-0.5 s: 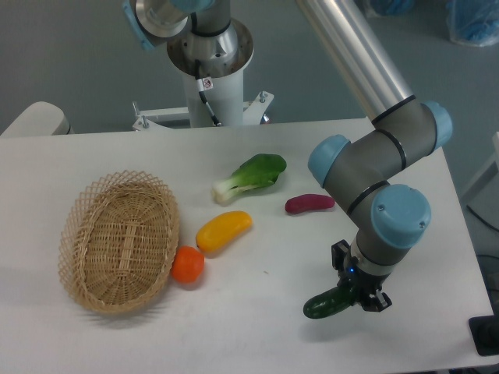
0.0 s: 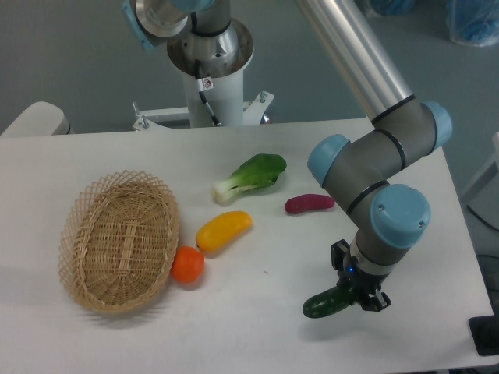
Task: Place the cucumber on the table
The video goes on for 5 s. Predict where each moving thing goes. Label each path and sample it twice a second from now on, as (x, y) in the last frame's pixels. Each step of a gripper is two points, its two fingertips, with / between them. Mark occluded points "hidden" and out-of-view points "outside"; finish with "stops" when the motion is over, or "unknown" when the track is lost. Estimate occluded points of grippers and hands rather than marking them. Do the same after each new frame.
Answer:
dark green cucumber: (341, 298) (325, 273) (308, 247) (300, 229) (298, 225) (297, 220) stops
gripper: (349, 294)/(347, 290) (339, 278)/(338, 276) (306, 241)/(305, 239) (307, 228)/(307, 226) (303, 218)/(302, 215) (302, 228)/(299, 204) (309, 233)/(305, 206) (336, 254)/(317, 218) (363, 285)/(336, 248) (380, 302)/(350, 264) (373, 304)/(344, 266)

